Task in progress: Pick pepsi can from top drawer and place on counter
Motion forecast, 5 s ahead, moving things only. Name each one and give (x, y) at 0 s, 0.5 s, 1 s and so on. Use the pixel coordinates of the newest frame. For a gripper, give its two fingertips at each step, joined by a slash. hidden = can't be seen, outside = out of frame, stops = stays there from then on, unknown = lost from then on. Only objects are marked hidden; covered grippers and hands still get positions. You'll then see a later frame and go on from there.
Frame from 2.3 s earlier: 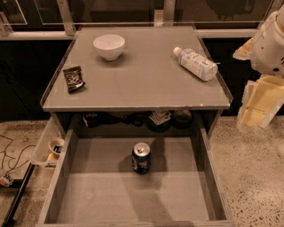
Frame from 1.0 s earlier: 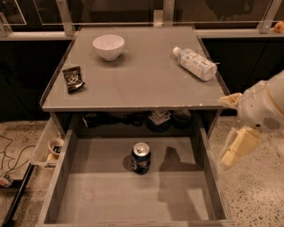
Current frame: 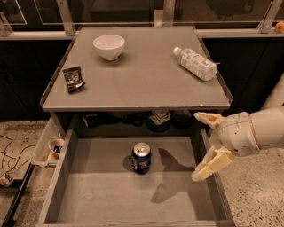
blue pepsi can: (141, 158) (141, 158) (141, 158) (141, 158) (141, 158) (141, 158) (141, 158) (141, 159) (140, 160) (142, 155) (146, 146)
robot gripper: (194, 115)/(193, 178) (179, 123)/(179, 184) (164, 132)/(164, 190) (156, 132)/(155, 190) (152, 132)/(149, 188) (148, 132)/(144, 186) (143, 135)/(139, 183) (138, 141)/(134, 176) (136, 145)/(132, 168) (137, 141)/(134, 162) (141, 132)/(138, 154)

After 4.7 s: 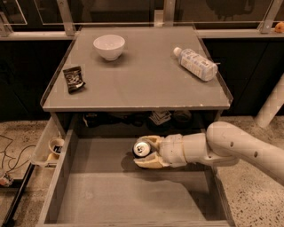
blue pepsi can: (142, 154) (150, 142) (163, 117) (170, 93) (165, 83) (160, 72) (143, 67) (144, 58) (149, 55) (149, 60) (149, 65)
robot gripper: (138, 140)/(134, 160) (145, 126)/(142, 150) (158, 100)/(155, 126) (166, 75)/(162, 102) (160, 63)/(158, 90) (155, 52)/(154, 78) (137, 47)/(138, 71) (139, 39)/(139, 60) (146, 36)/(142, 55) (146, 42)/(141, 59) (146, 48)/(141, 64)

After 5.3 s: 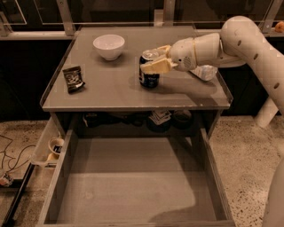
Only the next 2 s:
robot gripper: (146, 52)/(141, 67) (145, 53)/(140, 67) (145, 53)/(140, 68) (144, 55)/(140, 75) (144, 55)/(143, 84)

